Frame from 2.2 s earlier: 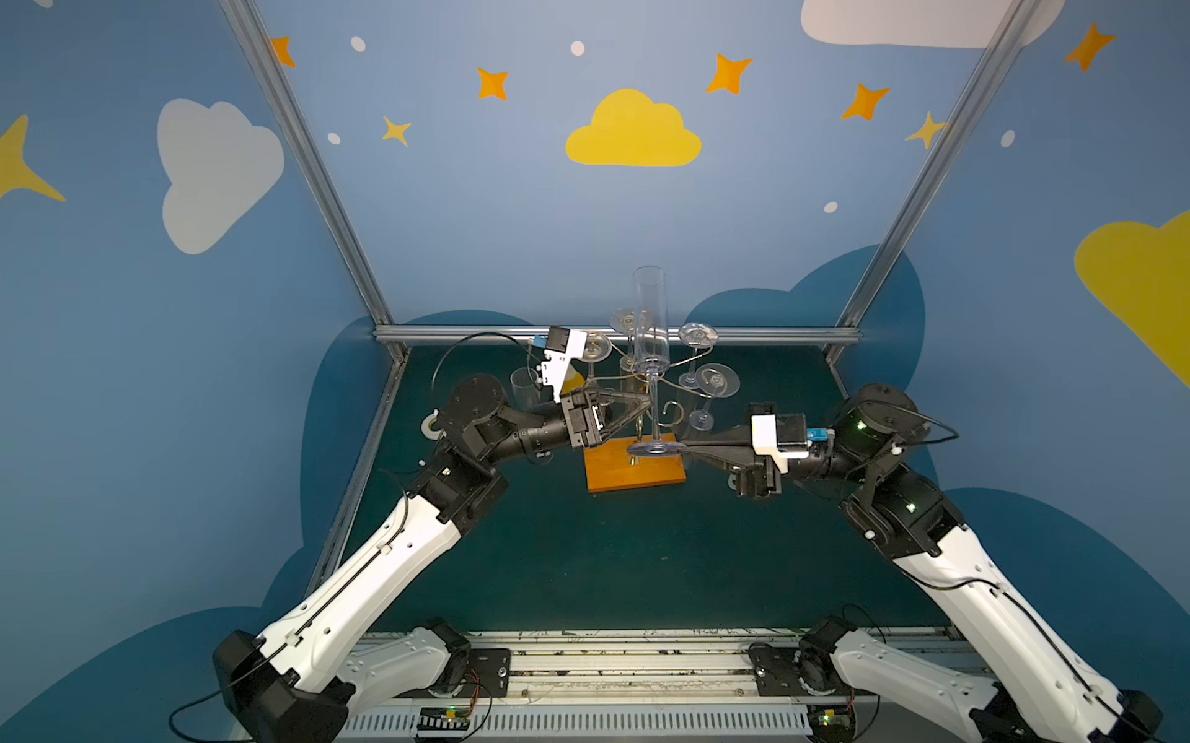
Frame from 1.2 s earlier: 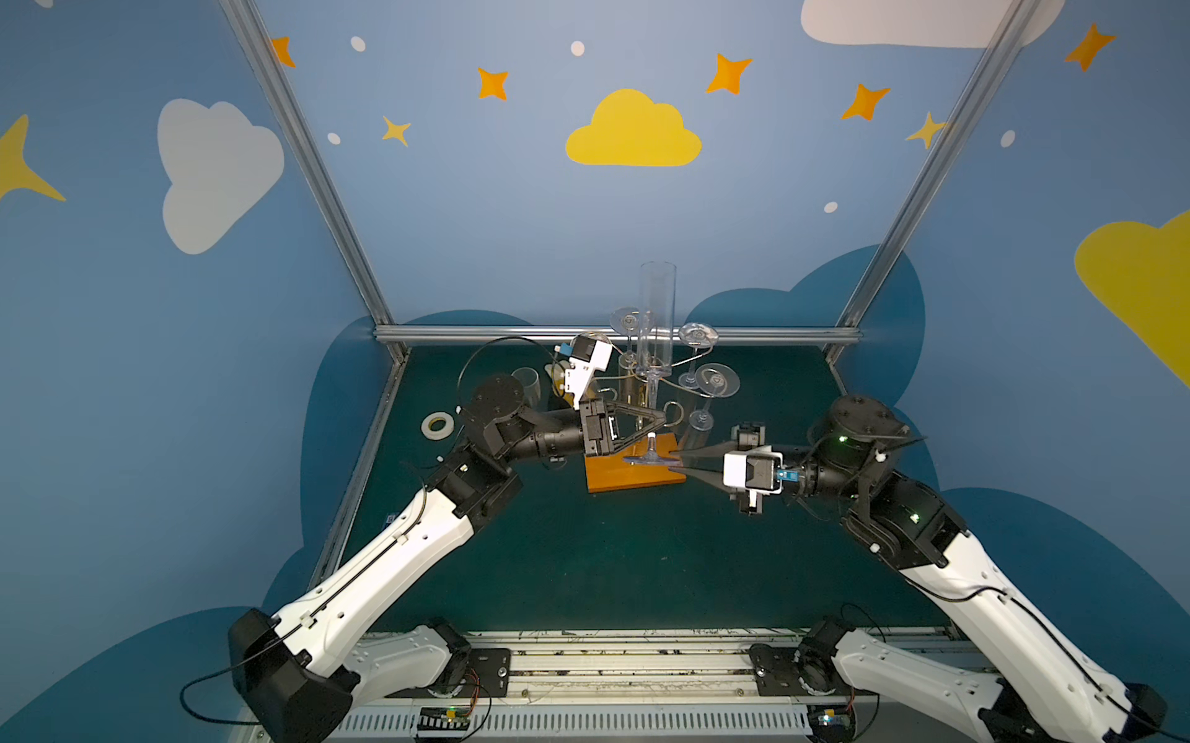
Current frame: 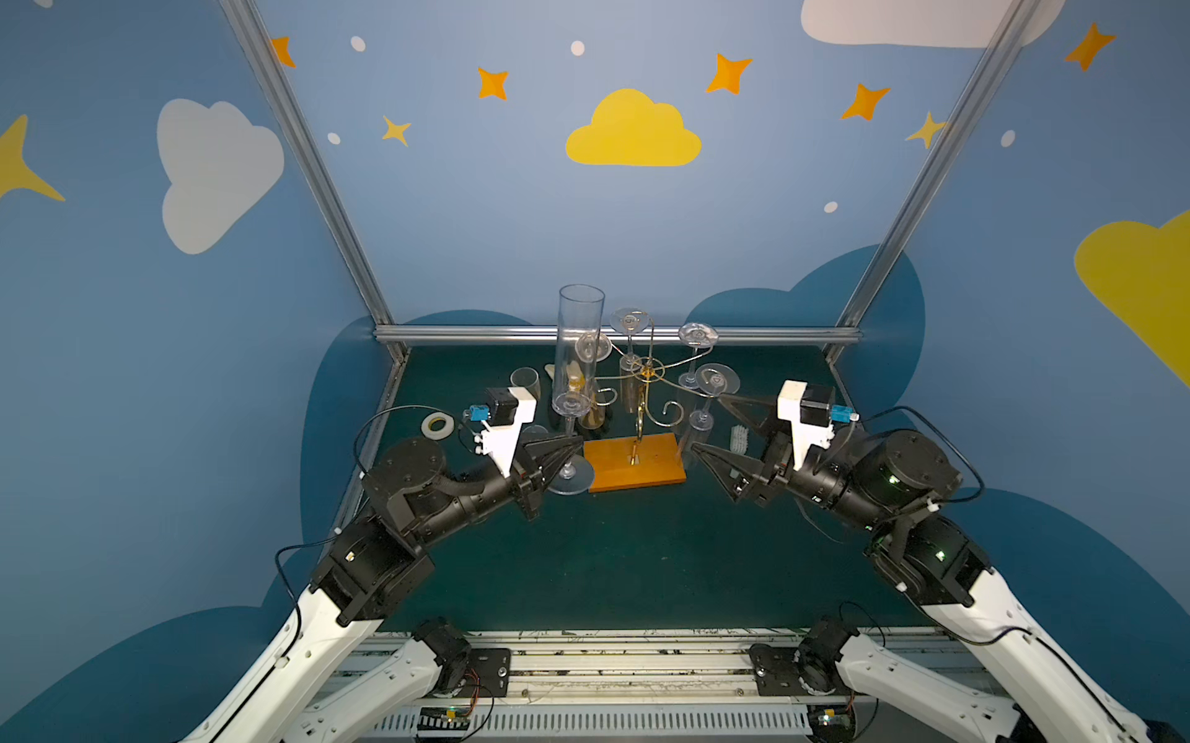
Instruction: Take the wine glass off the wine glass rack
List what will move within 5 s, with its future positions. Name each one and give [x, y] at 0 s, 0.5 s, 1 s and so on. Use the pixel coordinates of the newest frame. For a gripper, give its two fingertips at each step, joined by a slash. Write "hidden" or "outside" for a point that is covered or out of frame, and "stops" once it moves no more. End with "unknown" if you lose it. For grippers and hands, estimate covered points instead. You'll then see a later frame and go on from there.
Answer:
clear wine glass: [576, 383] [595, 399] [614, 417] [636, 434] [657, 440] [669, 435] [671, 433] [684, 452] [702, 473] [746, 500] [755, 489]
left gripper: [580, 438]/[584, 444] [589, 451]/[593, 456] [600, 463]/[603, 469] [614, 476]/[618, 481] [627, 480]/[630, 486] [634, 478]/[638, 484] [638, 476]/[642, 481] [596, 457]/[621, 486] [555, 443]/[599, 488] [513, 448]/[571, 476] [523, 442]/[580, 472]
right gripper: [718, 398]/[690, 442] [708, 399]/[685, 441] [700, 399]/[680, 441] [691, 402]/[671, 443] [683, 403]/[659, 441] [678, 402]/[653, 432] [671, 405]/[651, 420] [687, 424]/[667, 440] [708, 444]/[689, 462] [751, 474]/[731, 489] [764, 463]/[738, 472]

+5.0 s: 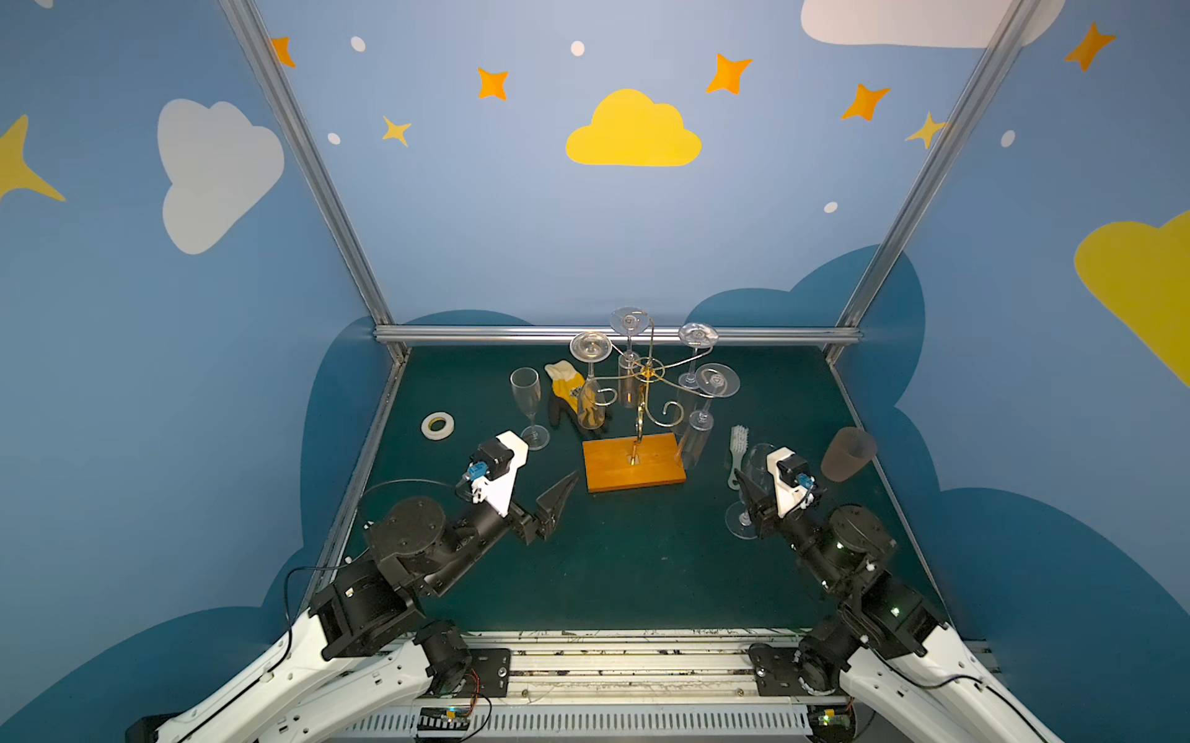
clear wine glass: [755, 489] [768, 459] [785, 420] [785, 412] [783, 401] stops
left gripper: [523, 442]/[580, 472] [515, 442]/[576, 468] [515, 442]/[575, 466] [526, 433]/[582, 461] [532, 429]/[586, 457] [528, 429]/[584, 457] [520, 429]/[576, 457] [508, 430]/[566, 458] [496, 431]/[554, 461] [498, 432]/[557, 450] [500, 430]/[561, 449]
right gripper: [764, 463]/[738, 472] [777, 427]/[749, 433] [800, 386]/[773, 390] [800, 383]/[773, 386] [798, 373]/[772, 377] [798, 370]/[772, 373] [800, 369]/[768, 373] [809, 365]/[774, 371] [822, 360]/[786, 368] [817, 378]/[789, 382] [795, 395]/[775, 400]

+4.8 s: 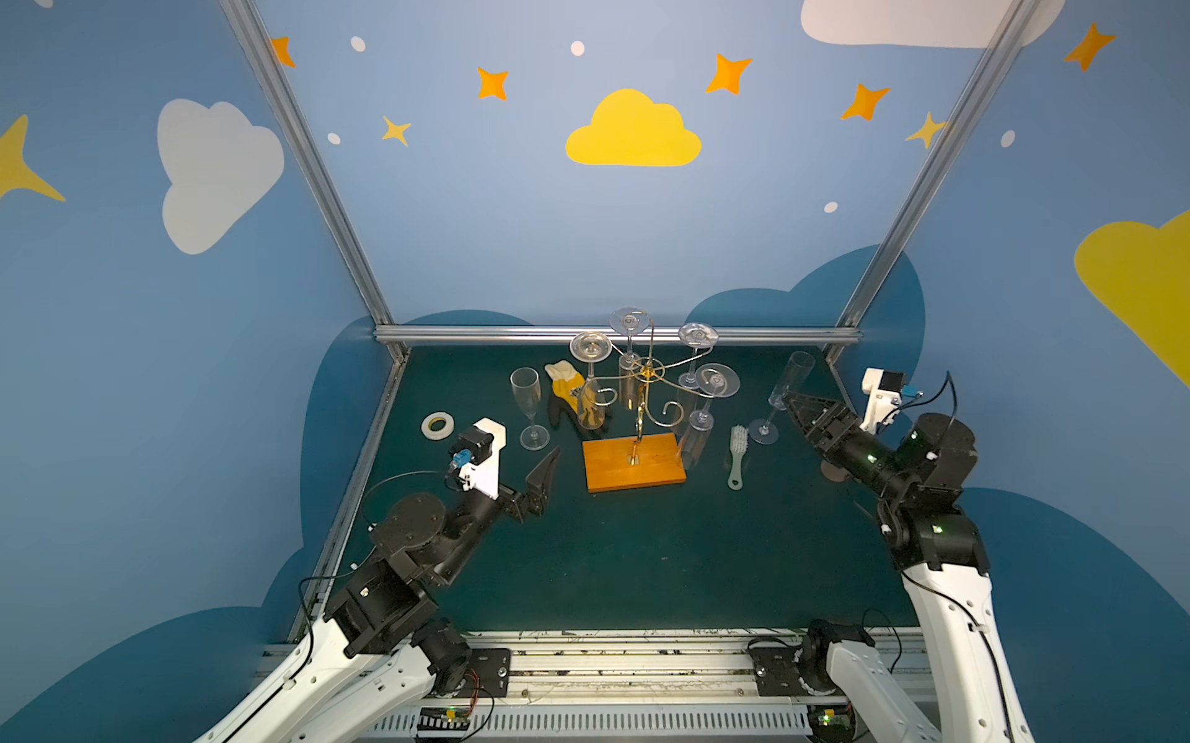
right gripper: [807, 394]/[785, 398] [775, 395]/[759, 401] [755, 385]/[746, 395] [739, 376]/[735, 388] [733, 374]/[731, 382] [736, 370]/[734, 376] [736, 370]/[734, 375] [738, 371]/[736, 377] [738, 371]/[737, 377] [741, 372]/[739, 377] [726, 372]/[724, 378]

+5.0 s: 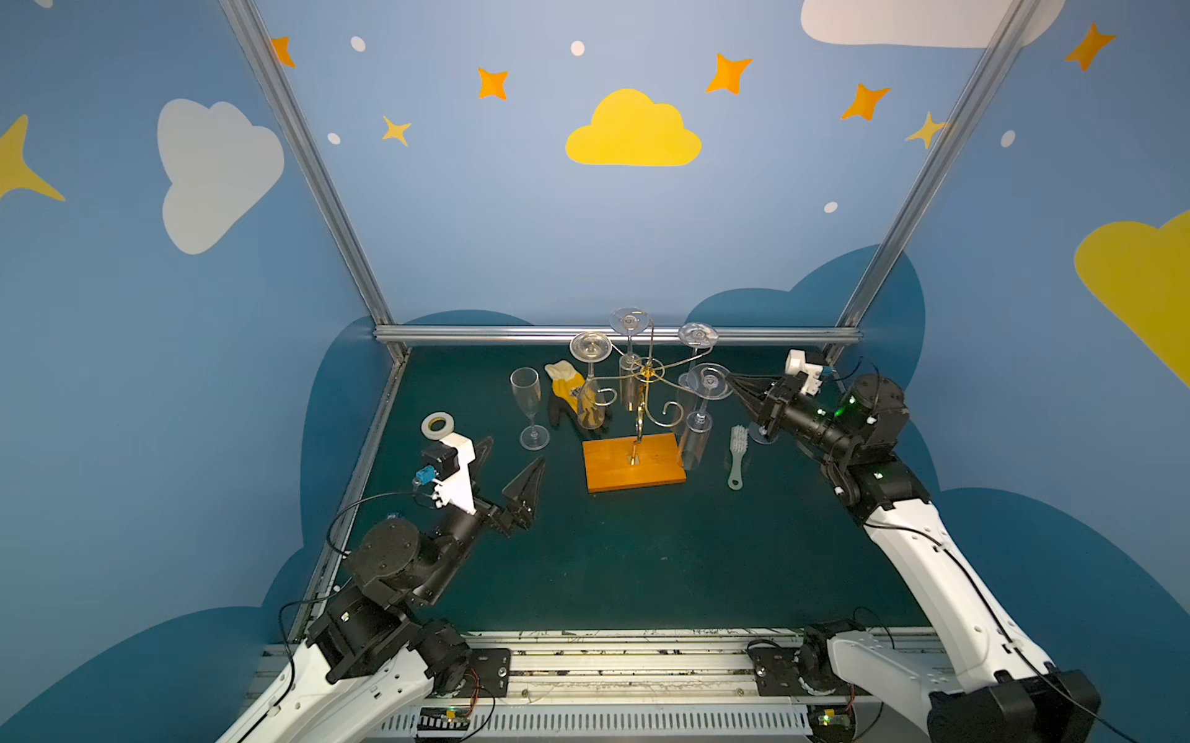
clear wine glass: [703, 416] [690, 399] [707, 396] [725, 396] [746, 399] [751, 390] [764, 372] [783, 349] [790, 341] [788, 337] [773, 329]
left gripper: [493, 437]/[547, 455] [485, 438]/[539, 459] [474, 444]/[526, 464] [474, 444]/[526, 463] [482, 442]/[534, 461] [487, 435]/[540, 454] [497, 427]/[546, 445] [509, 416]/[552, 435] [530, 400]/[571, 418] [549, 376]/[584, 390] [578, 368]/[586, 376]
right gripper: [727, 373]/[725, 379] [712, 355]/[710, 360] [734, 349]/[733, 355] [757, 347]/[755, 353] [779, 355]/[777, 360] [784, 347]/[783, 352] [792, 338]/[790, 344] [801, 329]/[800, 334] [807, 334]/[805, 340] [793, 346]/[791, 351] [773, 364]/[770, 370]

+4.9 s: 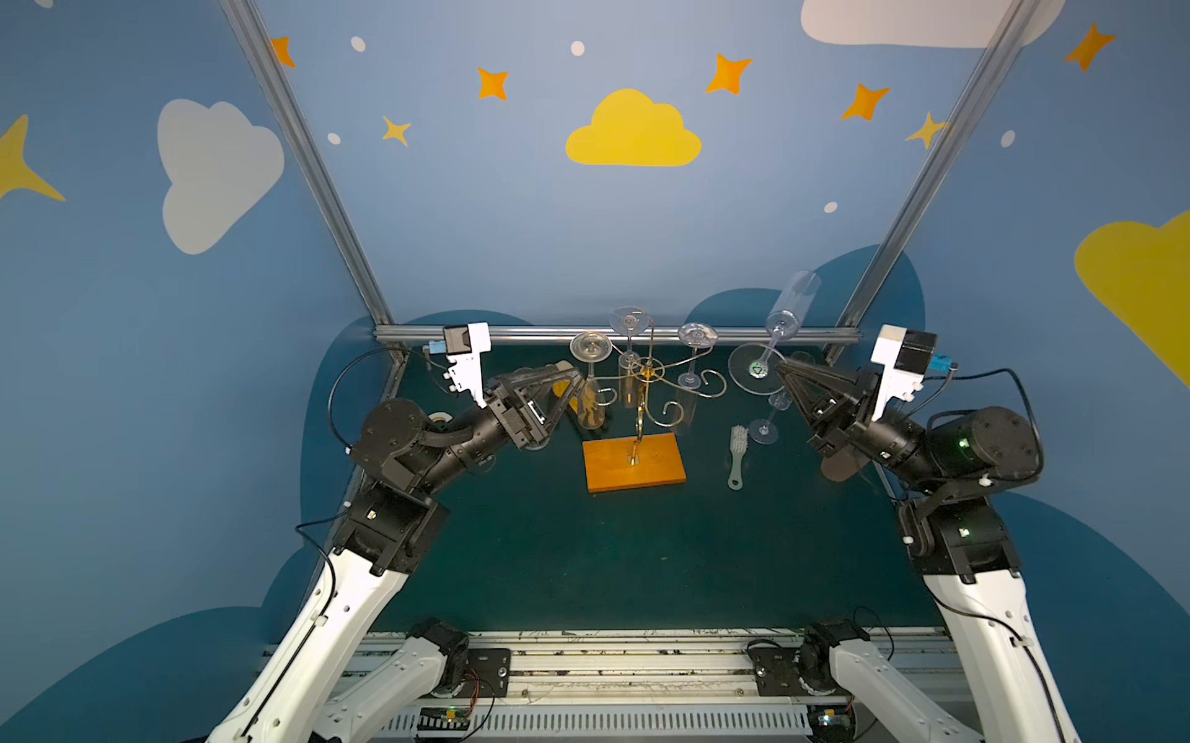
clear wine glass: [777, 331] [756, 324] [727, 331] [675, 350] [650, 362] [647, 363] [644, 365] [636, 364] [606, 367] [593, 378] [611, 400]
left gripper: [575, 368]/[584, 377] [590, 368]/[593, 374] [610, 374]/[612, 379] [646, 403]/[647, 409] [663, 419]/[663, 425] [666, 420]/[666, 426] [664, 420]/[664, 425] [656, 418]/[656, 424] [626, 419]/[629, 425] [606, 428]/[610, 433] [610, 443]/[613, 448]
right gripper: [777, 358]/[773, 364] [756, 386]/[754, 394] [732, 425]/[730, 431] [691, 457]/[691, 462] [669, 468]/[669, 474] [666, 469]/[664, 476] [668, 461]/[662, 486] [671, 446]/[663, 486] [687, 409]/[669, 455] [702, 375]/[675, 421] [694, 371]/[668, 405]

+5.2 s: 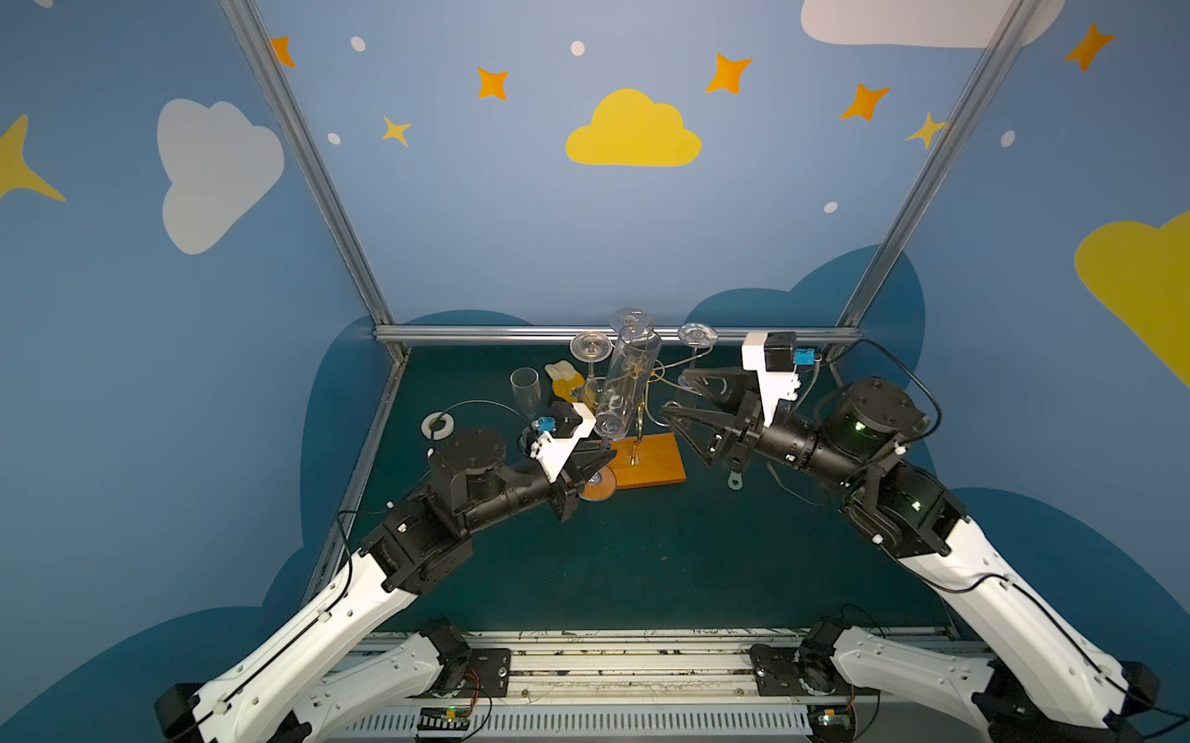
clear wine glass: [621, 407] [638, 418] [651, 425] [659, 431] [668, 437] [677, 442] [709, 456] [742, 470] [770, 479] [781, 467] [792, 457]
left gripper: [614, 448]/[617, 453] [625, 455]/[628, 461] [636, 464]/[640, 470] [627, 457]/[642, 475] [617, 450]/[645, 480] [608, 442]/[647, 485] [579, 439]/[624, 477] [551, 437]/[602, 469] [527, 434]/[583, 462] stops
right gripper: [682, 377]/[662, 407] [669, 379]/[647, 409] [654, 394]/[634, 407] [665, 397]/[645, 410] [676, 400]/[655, 413] [686, 403]/[666, 416] [719, 420]/[696, 430] [753, 436]/[725, 444] [781, 448]/[752, 453] [793, 438]/[765, 444] [805, 427]/[777, 433]

